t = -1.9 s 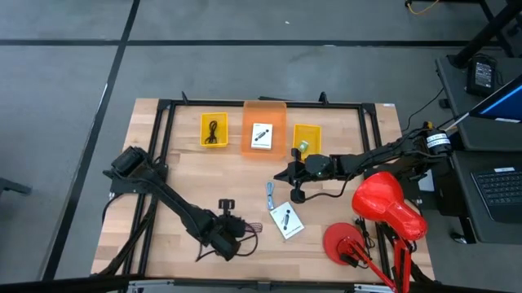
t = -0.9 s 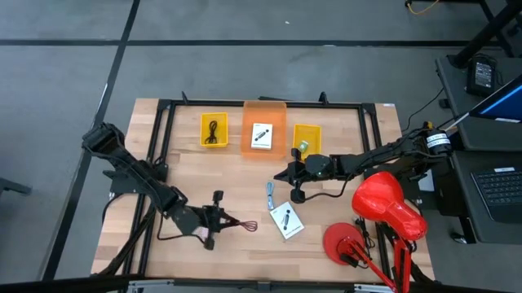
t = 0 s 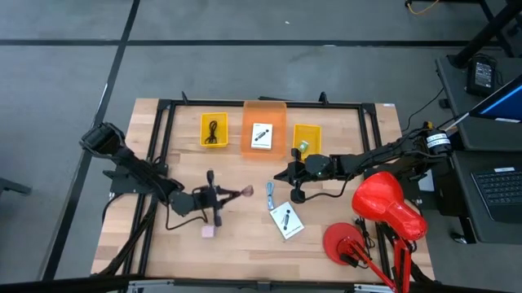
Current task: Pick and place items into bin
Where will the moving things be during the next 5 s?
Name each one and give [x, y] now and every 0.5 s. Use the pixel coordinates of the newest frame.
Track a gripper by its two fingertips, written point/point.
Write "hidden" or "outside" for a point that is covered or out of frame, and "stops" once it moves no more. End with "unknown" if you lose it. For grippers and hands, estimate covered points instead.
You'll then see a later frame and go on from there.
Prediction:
dark red coiled cable: [241, 193] [237, 161] [230, 139] [225, 130] [220, 121] [217, 119] hidden hidden hidden [214, 130] hidden
robot's left gripper: [240, 193]/[240, 194] [236, 163]/[237, 164] [229, 144]/[229, 145] [222, 135]/[223, 136] [215, 129]/[216, 130] [211, 129]/[212, 130] [212, 130]/[212, 130] [211, 133]/[212, 134] [212, 130]/[216, 132] [214, 123]/[218, 126] [240, 141]/[240, 144]

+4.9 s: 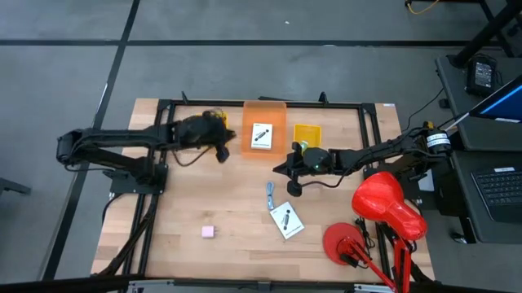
white adapter box: [286, 220] [286, 220] [285, 216] [281, 208] [277, 200] stops
light blue coiled cable: [270, 196] [270, 196] [269, 193] [267, 185] [264, 177] stops
robot's left gripper: [235, 132]/[236, 135] [246, 170]/[246, 171] [254, 198]/[254, 199] [256, 202]/[256, 202] [255, 203]/[255, 203] [254, 201]/[254, 201] [263, 202]/[263, 202] [263, 203]/[263, 203] [260, 199]/[260, 199] stops
robot's right gripper: [273, 170]/[273, 170] [277, 180]/[277, 180] [285, 206]/[285, 206] [287, 215]/[287, 215] [278, 198]/[278, 198] [271, 192]/[271, 192] [284, 187]/[284, 187] [286, 188]/[286, 188] [284, 188]/[284, 188] stops

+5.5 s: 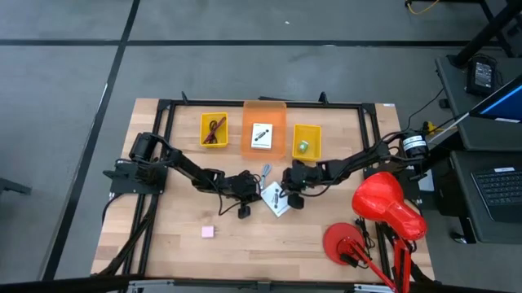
white adapter box: [277, 199] [270, 208] [267, 213] [268, 213] [266, 209] [264, 205] [262, 202] [262, 201] [262, 202] [263, 200] [263, 194]
robot's left gripper: [261, 198]/[261, 198] [261, 196]/[261, 196] [263, 195]/[263, 195] [262, 195]/[262, 195] [263, 196]/[263, 196] [261, 199]/[261, 199] [258, 188]/[258, 188] [251, 187]/[251, 187] [255, 195]/[255, 195] [258, 193]/[258, 193] [259, 189]/[259, 189]
robot's right gripper: [280, 191]/[280, 191] [275, 189]/[275, 189] [275, 195]/[275, 195] [279, 216]/[279, 216] [276, 231]/[276, 231] [270, 221]/[270, 221] [267, 214]/[267, 214] [265, 216]/[265, 216] [267, 214]/[267, 214] [267, 211]/[267, 211] [266, 204]/[266, 204]

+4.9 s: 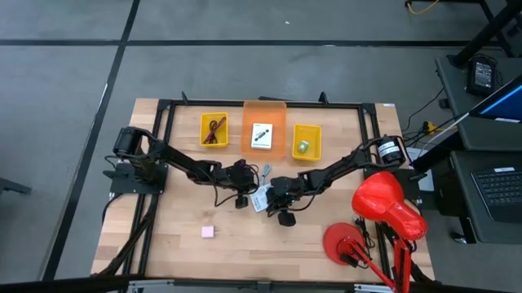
white adapter box: [263, 196] [263, 187] [262, 177] stops
robot's left gripper: [259, 190]/[259, 190] [259, 184]/[259, 184] [262, 176]/[262, 176] [252, 175]/[252, 177] [242, 180]/[243, 186] [240, 182]/[243, 186] [238, 179]/[241, 182] [244, 177]/[247, 180] [245, 176]/[248, 179] [249, 178]/[252, 180] [251, 177]/[254, 179]
robot's right gripper: [266, 205]/[266, 205] [265, 200]/[265, 200] [263, 193]/[263, 193] stops

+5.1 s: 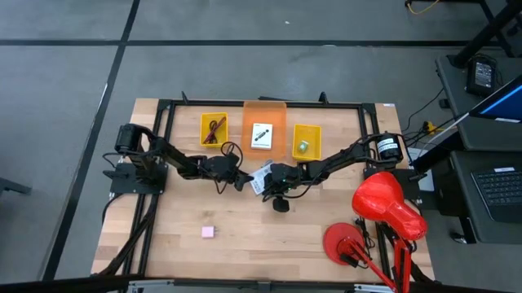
white adapter box: [263, 178] [263, 179] [261, 173] [255, 165] [249, 161] [251, 158] [261, 138] [263, 136] [264, 134] [268, 140] [268, 142]
robot's left gripper: [252, 177]/[253, 179] [254, 177]/[254, 178] [251, 172]/[251, 174] [243, 162]/[244, 164] [238, 163]/[239, 166] [242, 162]/[243, 165] [252, 140]/[252, 142] [257, 137]/[257, 139] [257, 138]/[257, 140] stops
robot's right gripper: [264, 195]/[264, 195] [265, 196]/[265, 196] [266, 194]/[266, 194] [265, 187]/[265, 187] [269, 185]/[269, 185] [273, 183]/[273, 183] [272, 179]/[272, 179] [272, 174]/[272, 174] stops

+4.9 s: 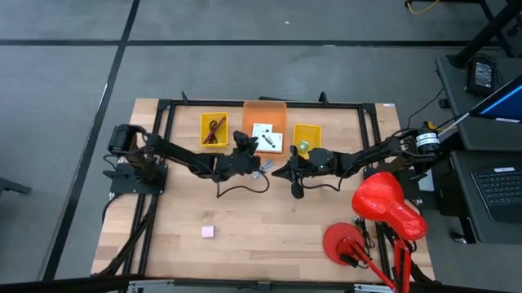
robot's left gripper: [257, 138]/[258, 143] [250, 152]/[252, 158] [243, 186]/[243, 189] [233, 210]/[233, 210] [221, 220]/[221, 220] [213, 228]/[213, 228] [211, 233]/[211, 233] [206, 226]/[206, 230] [200, 221]/[202, 232] [205, 226]/[207, 239] [204, 227]/[205, 240]

